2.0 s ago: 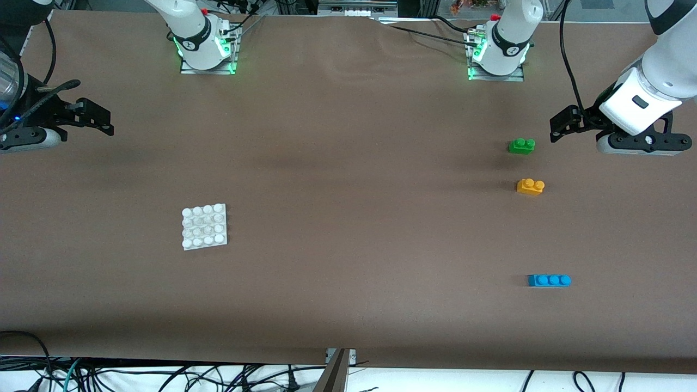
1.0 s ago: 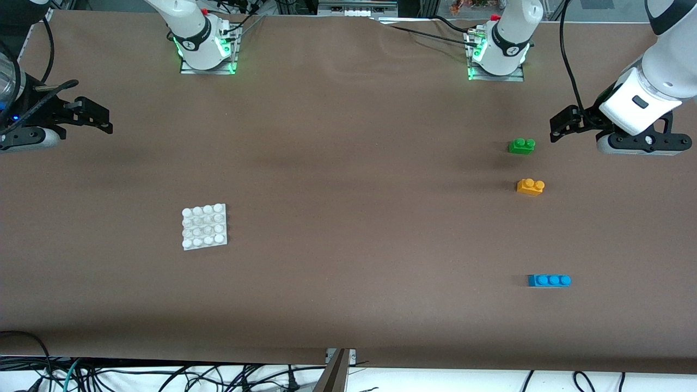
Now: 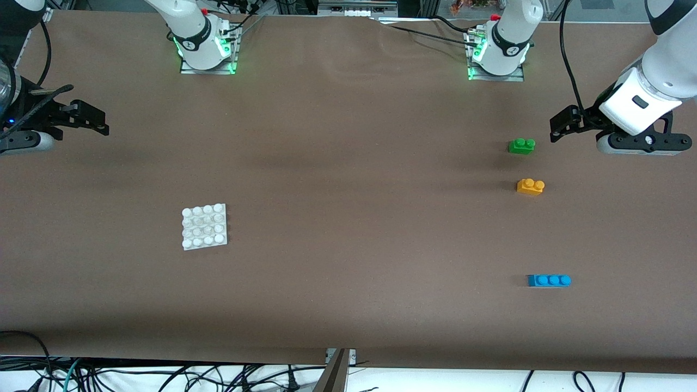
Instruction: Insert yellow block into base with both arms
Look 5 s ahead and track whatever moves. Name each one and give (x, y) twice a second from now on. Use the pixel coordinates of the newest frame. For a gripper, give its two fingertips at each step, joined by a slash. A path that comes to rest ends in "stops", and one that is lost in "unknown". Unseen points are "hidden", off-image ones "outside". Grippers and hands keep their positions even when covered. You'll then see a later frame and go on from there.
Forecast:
robot's right gripper: (64, 136)/(106, 131) (63, 137)/(105, 132) (62, 138)/(104, 133) (69, 152)/(110, 148) (124, 204)/(157, 202) (166, 218)/(193, 219) (174, 222)/(201, 223) (177, 225)/(203, 226) stops

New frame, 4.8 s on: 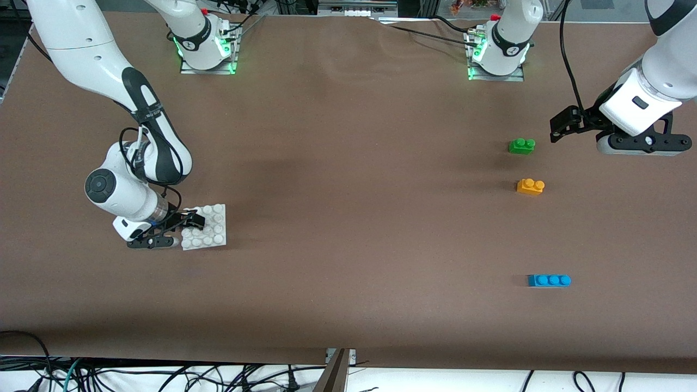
white studded base plate: (204, 226) (207, 228) (210, 229) (221, 232) (244, 236) (272, 236) (301, 230) (327, 223) (351, 217) (369, 212) (376, 209)
robot's right gripper: (174, 228)/(200, 227) (180, 229)/(201, 228) (183, 230)/(204, 230) (201, 231)/(222, 232) (221, 235)/(242, 237) (253, 236)/(274, 238) (280, 229)/(302, 230) (306, 223)/(328, 224) (328, 217)/(350, 217) (350, 210)/(372, 209) (353, 210)/(375, 209)

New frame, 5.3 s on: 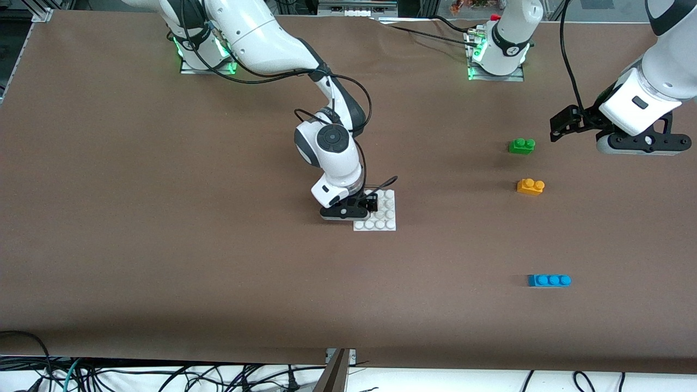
robot's left gripper: (553, 137)/(595, 139) (553, 137)/(595, 138) (551, 146)/(591, 146) (571, 170)/(611, 171) (543, 184)/(578, 188) (535, 184)/(566, 191) (521, 186)/(549, 193) (519, 186)/(547, 192) (519, 184)/(547, 191) (520, 182)/(547, 188) (522, 182)/(542, 187)
robot's right gripper: (344, 213)/(368, 214) (325, 216)/(356, 220) (241, 220)/(274, 223) (146, 171)/(183, 171) (100, 140)/(141, 138) (95, 137)/(136, 134) (87, 138)/(129, 134) stops

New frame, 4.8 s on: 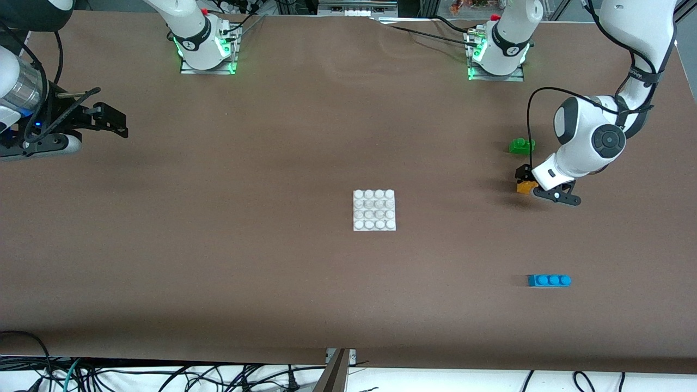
yellow block: (529, 186) (529, 187) (533, 191) (534, 199) (501, 209) hidden hidden hidden (377, 203) stops
robot's left gripper: (520, 181)/(545, 187) (523, 182)/(541, 187) (526, 185)/(545, 190) (538, 193)/(560, 198) (486, 204)/(509, 209) (394, 201)/(415, 204) (365, 201)/(384, 202) stops

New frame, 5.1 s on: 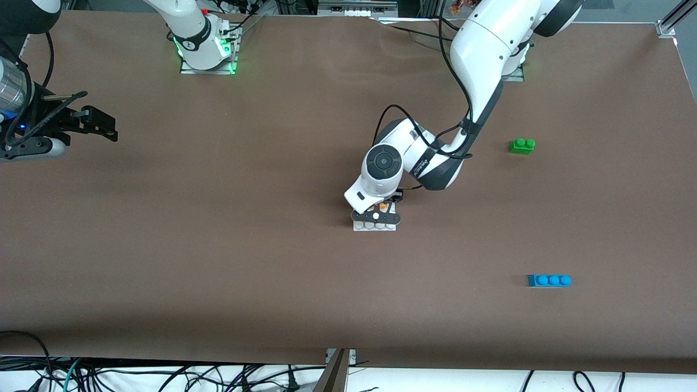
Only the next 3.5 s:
robot's left gripper: (365, 198)/(384, 200) (364, 198)/(386, 200) (361, 200)/(390, 202) (389, 199)/(424, 199) (470, 186)/(511, 184) (544, 161)/(588, 162) (561, 142)/(604, 144) (558, 133)/(600, 135)

